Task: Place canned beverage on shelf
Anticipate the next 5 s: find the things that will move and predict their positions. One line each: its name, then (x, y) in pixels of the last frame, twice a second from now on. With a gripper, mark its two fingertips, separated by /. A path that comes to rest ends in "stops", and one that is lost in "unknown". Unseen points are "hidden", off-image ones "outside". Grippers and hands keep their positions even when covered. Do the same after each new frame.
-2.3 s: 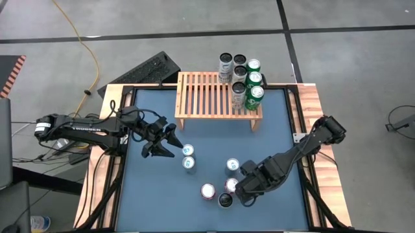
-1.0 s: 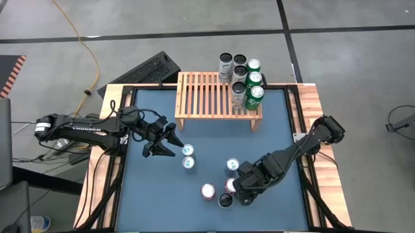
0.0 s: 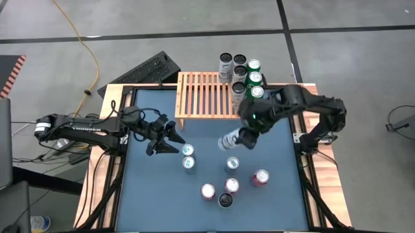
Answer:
white slim can with black lid: (233, 139) (224, 113) (218, 74) (219, 77) (218, 83) (217, 88) (215, 89) (214, 88) (213, 87) (213, 81) (212, 70)
robot's left gripper: (185, 143)/(179, 151) (187, 134)/(181, 141) (188, 124)/(185, 130) (187, 113)/(186, 118) (182, 88)/(183, 98) (206, 83)/(207, 98) (213, 78)/(214, 93) (216, 80)/(215, 95) (215, 81)/(214, 92) (213, 78)/(212, 89) (215, 59)/(214, 69)
robot's right gripper: (241, 140)/(245, 135) (234, 113)/(236, 106) (229, 77)/(230, 69) (226, 79)/(227, 71) (227, 88)/(226, 80) (225, 90)/(225, 82) (226, 91)/(225, 83) (224, 90)/(223, 82) (222, 90)/(221, 80) (222, 87)/(221, 73) (247, 67)/(251, 50)

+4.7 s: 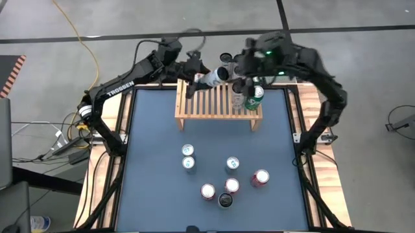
white slim can with black lid: (213, 78) (211, 64) (215, 70) (220, 76) (223, 82) (222, 81) (222, 81) (222, 82) (222, 83) (221, 85) (221, 86)
robot's left gripper: (214, 73)/(213, 84) (213, 60)/(212, 69) (218, 68)/(219, 76) (222, 73)/(222, 80) (224, 78)/(226, 86) (224, 77)/(226, 86) (224, 77)/(226, 85) (225, 79)/(227, 87) (224, 78)/(227, 87) (225, 81)/(226, 91) (226, 77)/(227, 89)
robot's right gripper: (228, 78)/(229, 63) (255, 65)/(260, 48) (254, 66)/(258, 50) (253, 67)/(257, 51) (253, 68)/(257, 52) (253, 68)/(257, 52) (253, 68)/(257, 52) (253, 68)/(257, 52) (254, 70)/(258, 54) (254, 72)/(257, 56) (248, 76)/(251, 61)

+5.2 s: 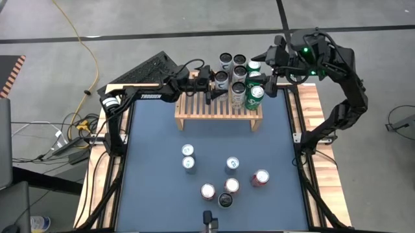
robot's left gripper: (227, 78)/(228, 89) (225, 73)/(228, 85) (227, 76)/(228, 88) (227, 78)/(228, 89) (227, 78)/(228, 90) (227, 79)/(228, 90) (227, 79)/(228, 91) (224, 77)/(226, 88) (218, 79)/(220, 91) stops
robot's right gripper: (247, 76)/(250, 61) (247, 76)/(251, 61) (226, 73)/(228, 59) (217, 78)/(218, 65) (218, 74)/(219, 61) (217, 80)/(218, 68) (218, 80)/(218, 70) (219, 78)/(220, 69) (222, 77)/(223, 68) stops

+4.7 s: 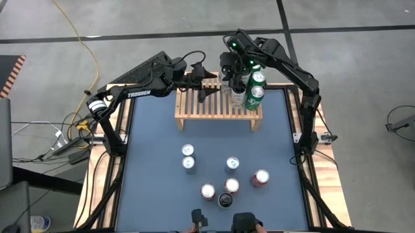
robot's left gripper: (218, 77)/(220, 89) (217, 77)/(220, 89) (218, 77)/(220, 88) (219, 76)/(225, 89) (215, 72)/(222, 83) (207, 65)/(214, 77) (202, 56)/(208, 63) stops
robot's right gripper: (224, 77)/(225, 67) (222, 78)/(223, 67) (229, 68)/(231, 55) (241, 60)/(246, 47) (243, 63)/(247, 51) (243, 70)/(246, 58) (249, 70)/(253, 60) (253, 72)/(255, 66) (254, 73)/(256, 68) (252, 72)/(253, 67) (251, 73)/(252, 68)

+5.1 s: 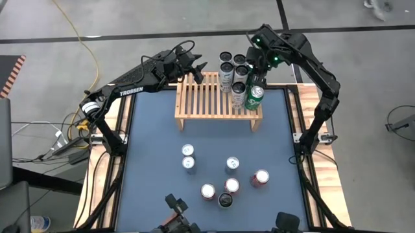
robot's left gripper: (203, 56)/(207, 62) (206, 59)/(210, 65) (204, 57)/(208, 63) (204, 57)/(208, 63) (203, 57)/(208, 63) (206, 59)/(210, 66) (206, 62)/(210, 68) stops
robot's right gripper: (250, 73)/(252, 68) (249, 72)/(251, 67) (252, 72)/(253, 67) (249, 74)/(250, 69) (248, 74)/(249, 69) (251, 74)/(252, 69) (251, 74)/(252, 70) (246, 78)/(247, 73) (245, 79)/(246, 74) (247, 77)/(248, 73) (262, 69)/(264, 65)

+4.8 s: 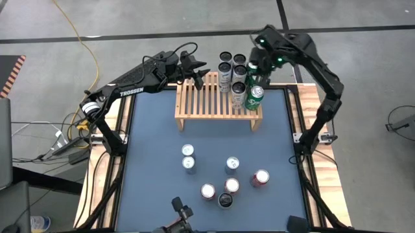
robot's left gripper: (207, 64)/(211, 69) (207, 64)/(210, 69) (207, 64)/(210, 69) (207, 65)/(210, 70) (207, 65)/(210, 70) (207, 65)/(210, 70) (207, 65)/(210, 70) (206, 64)/(209, 70) (188, 91)/(187, 101) (198, 125)/(193, 139) (203, 151)/(197, 165)
robot's right gripper: (254, 73)/(256, 68) (267, 73)/(270, 69) (267, 77)/(269, 73) (262, 76)/(264, 72) (273, 79)/(276, 75) (270, 99)/(273, 95) (263, 100)/(266, 96) (264, 98)/(266, 93) (271, 93)/(274, 88) (269, 96)/(272, 87) (267, 98)/(270, 89)

